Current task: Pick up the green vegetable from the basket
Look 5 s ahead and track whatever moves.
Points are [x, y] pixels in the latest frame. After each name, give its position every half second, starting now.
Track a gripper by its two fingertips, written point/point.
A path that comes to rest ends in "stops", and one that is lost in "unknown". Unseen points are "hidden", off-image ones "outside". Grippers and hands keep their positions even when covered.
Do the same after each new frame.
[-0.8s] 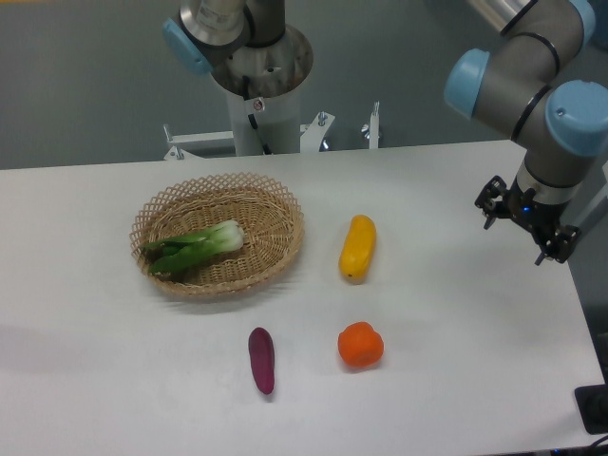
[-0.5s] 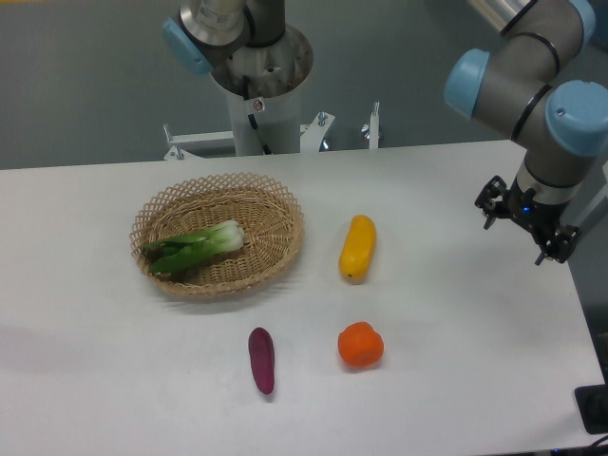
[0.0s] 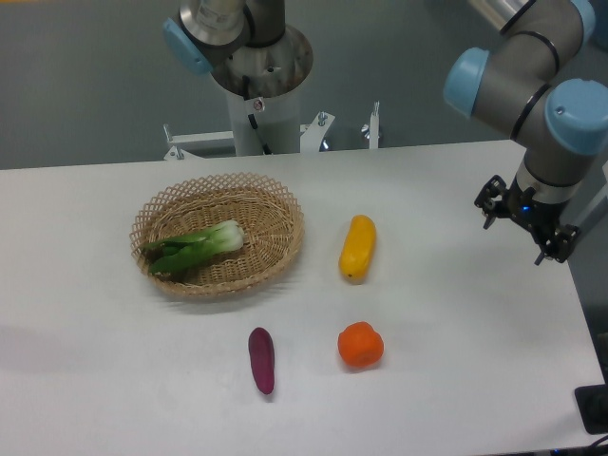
green bok choy: [195, 248] [195, 248] [195, 248] [195, 248] [195, 248] [195, 248] [195, 248] [197, 251] [222, 250] [288, 250] [374, 252]
gripper: [537, 259]/[490, 226] [512, 257]/[467, 223] [442, 268]/[397, 236] [337, 264]/[303, 227] [259, 265]/[229, 226] [234, 263]/[206, 225] [223, 261]/[200, 228] [212, 246]/[210, 243] [230, 243]/[228, 240] [293, 247]/[290, 244] [382, 249]/[378, 246]

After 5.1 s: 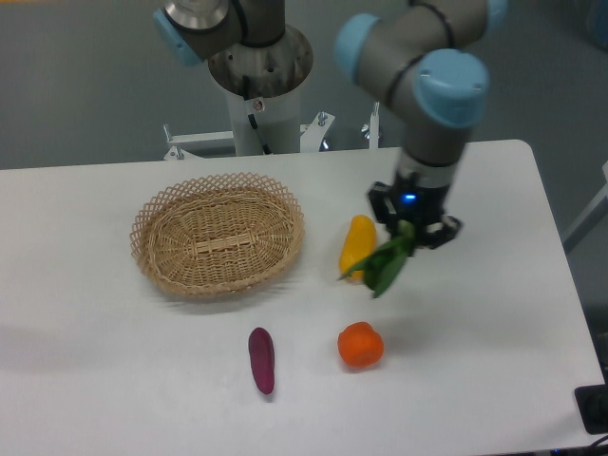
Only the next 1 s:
green bok choy: [393, 253] [459, 252] [494, 251]
gripper: [405, 249]/[401, 247] [481, 249]/[477, 247] [507, 243]/[502, 240]

